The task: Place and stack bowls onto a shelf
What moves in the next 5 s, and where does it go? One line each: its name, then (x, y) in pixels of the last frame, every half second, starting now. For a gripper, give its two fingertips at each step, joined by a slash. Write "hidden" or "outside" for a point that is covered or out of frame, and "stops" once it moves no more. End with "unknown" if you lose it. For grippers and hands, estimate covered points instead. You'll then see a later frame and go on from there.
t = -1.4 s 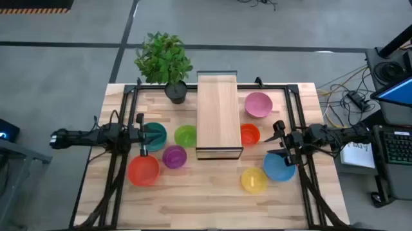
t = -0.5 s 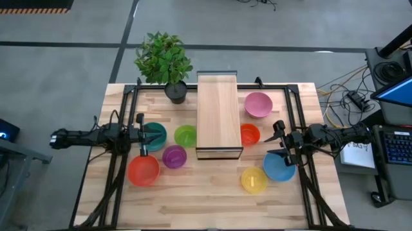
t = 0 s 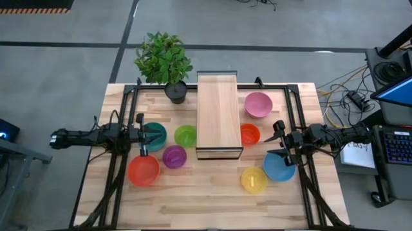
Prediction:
robot's left gripper: (163, 133)/(163, 134) (163, 133)/(163, 134) (163, 132)/(163, 134) (155, 123)/(154, 125) (159, 129)/(158, 130) (159, 137)/(159, 138) (158, 141)/(160, 143) (157, 141)/(163, 145) (159, 142)/(164, 146) (161, 145)/(163, 146) (164, 144)/(164, 144)
robot's right gripper: (264, 153)/(261, 144) (264, 153)/(261, 144) (264, 152)/(261, 145) (266, 149)/(262, 142) (260, 148)/(256, 142) (250, 156)/(247, 149) (243, 164)/(240, 157) (246, 167)/(242, 160) stops

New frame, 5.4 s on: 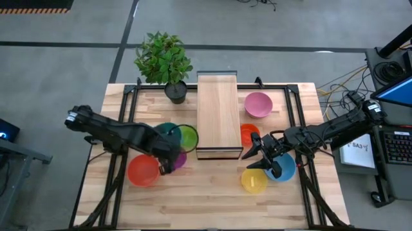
teal bowl: (166, 137) (198, 130) (214, 112) (218, 89) (218, 87) stops
robot's left gripper: (172, 152)/(172, 152) (195, 149)/(195, 149) (209, 129)/(209, 129) (214, 107)/(214, 107) (217, 92)/(217, 92) (217, 99)/(217, 99) (217, 98)/(217, 100) (211, 88)/(212, 96) (204, 98)/(205, 106) (200, 117)/(201, 126) (192, 127)/(192, 135)
robot's right gripper: (246, 167)/(242, 160) (246, 167)/(242, 159) (246, 168)/(242, 160) (246, 168)/(242, 160) (246, 168)/(242, 160) (246, 168)/(242, 160) (246, 168)/(242, 160) (246, 168)/(242, 160) (243, 164)/(241, 158) (241, 155)/(242, 150) (241, 140)/(243, 137)

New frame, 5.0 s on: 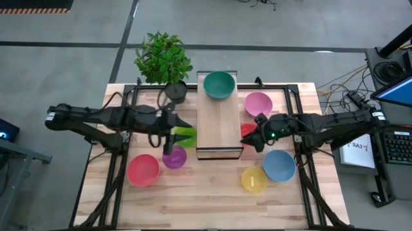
robot's left gripper: (192, 127)/(192, 135) (190, 128)/(190, 136) (189, 128)/(190, 137) (190, 127)/(190, 135) (187, 119)/(189, 127) (189, 128)/(190, 135) (185, 128)/(186, 135) (183, 124)/(184, 131) (176, 126)/(177, 133) stops
robot's right gripper: (241, 140)/(243, 137) (268, 122)/(275, 121) (264, 116)/(271, 115) (252, 106)/(257, 106) (255, 115)/(261, 114) (260, 116)/(267, 114) (260, 122)/(266, 120) (258, 126)/(264, 125) (256, 128)/(263, 127) (257, 131)/(263, 129) (255, 131)/(261, 129)

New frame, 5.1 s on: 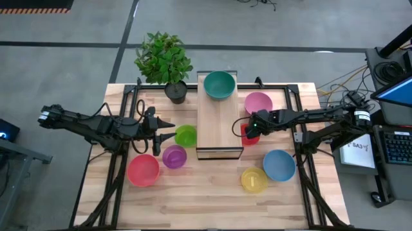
small orange-red bowl: (248, 135) (246, 133) (248, 128) (248, 110) (234, 115) (220, 119) stops
robot's left gripper: (176, 126)/(177, 133) (176, 126)/(177, 133) (176, 126)/(177, 133) (176, 126)/(177, 133) (176, 126)/(177, 132) (176, 126)/(177, 133) (176, 126)/(177, 133) (177, 139)/(178, 144) (176, 158)/(179, 162) (162, 171)/(166, 176) (165, 174)/(167, 182)
robot's right gripper: (254, 131)/(259, 130) (254, 130)/(254, 130) (257, 122)/(257, 122) (258, 104)/(258, 104) (232, 109)/(232, 109) (226, 113)/(227, 113) (226, 112)/(230, 109) (230, 110)/(233, 107) (231, 134)/(232, 129) (235, 139)/(235, 134) (236, 141)/(236, 135)

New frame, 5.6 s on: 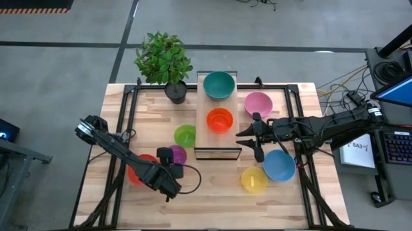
purple bowl: (174, 157) (174, 157) (174, 157) (174, 156) (175, 155) (175, 155) (174, 153) (173, 150) (171, 146) (187, 130) (210, 111)
robot's left gripper: (174, 163)/(174, 172) (176, 161)/(177, 170) (177, 163)/(177, 171) (178, 167)/(178, 168) (174, 164)/(174, 164) (175, 164)/(175, 169) (175, 164)/(175, 170) (175, 167)/(175, 167) (170, 159)/(170, 159) (186, 142)/(186, 142) (207, 121)/(207, 121)
robot's right gripper: (236, 142)/(236, 136) (235, 146)/(235, 140) (236, 149)/(235, 144) (237, 153)/(236, 148) stops

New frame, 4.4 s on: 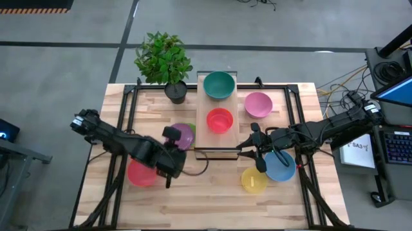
purple bowl: (180, 137) (208, 112) (216, 111) (217, 113) (219, 117) stops
robot's left gripper: (179, 150)/(179, 150) (203, 126)/(203, 126) (214, 124)/(214, 124) (216, 127)/(216, 127) (216, 126)/(216, 128) (214, 123)/(213, 129) (198, 128)/(197, 133) (190, 130)/(190, 135) (184, 121)/(185, 126) stops
robot's right gripper: (237, 154)/(236, 149) (237, 154)/(236, 149) (237, 154)/(236, 149) (237, 154)/(236, 149) (237, 154)/(236, 149) (237, 154)/(236, 148) (226, 149)/(226, 147) (230, 129)/(230, 129) (245, 110)/(245, 110) (263, 111)/(263, 111) (258, 118)/(260, 113)

